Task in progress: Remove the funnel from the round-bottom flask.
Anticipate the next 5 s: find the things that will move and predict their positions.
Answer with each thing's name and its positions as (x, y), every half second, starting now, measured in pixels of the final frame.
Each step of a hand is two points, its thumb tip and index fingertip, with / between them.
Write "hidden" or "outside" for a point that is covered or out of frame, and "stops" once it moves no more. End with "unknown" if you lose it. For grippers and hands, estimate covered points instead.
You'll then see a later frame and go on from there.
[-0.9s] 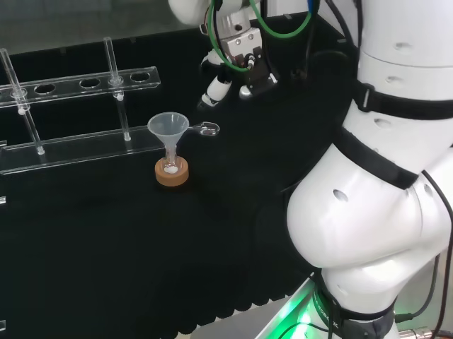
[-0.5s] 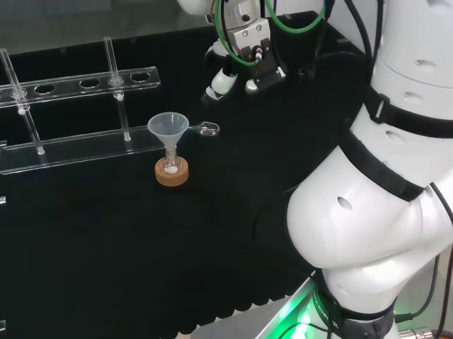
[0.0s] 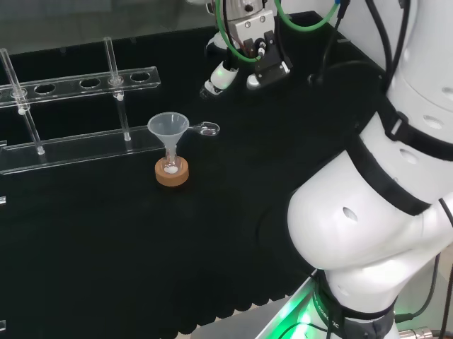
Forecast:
white and black robot hand: (202, 95)/(249, 88) (188, 108)/(237, 96) (173, 120)/(220, 104) (159, 131)/(203, 112) (155, 131)/(197, 110) (154, 140)/(192, 119) (154, 144)/(191, 124) (154, 146)/(192, 127) (156, 150)/(193, 131) (158, 153)/(193, 134) (163, 155)/(191, 137)

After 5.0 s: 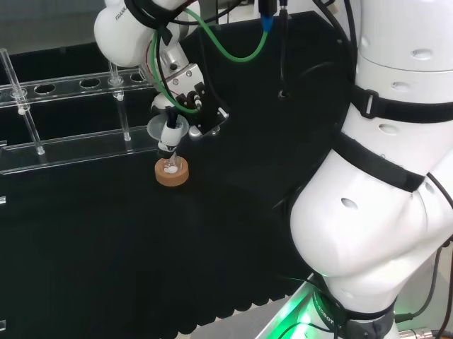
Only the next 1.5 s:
translucent plastic funnel: (168, 133) (168, 129) (168, 121) (165, 109)
white and black robot hand: (163, 155)/(191, 137) (165, 150)/(188, 133) (164, 141)/(186, 126) (159, 130)/(183, 115)

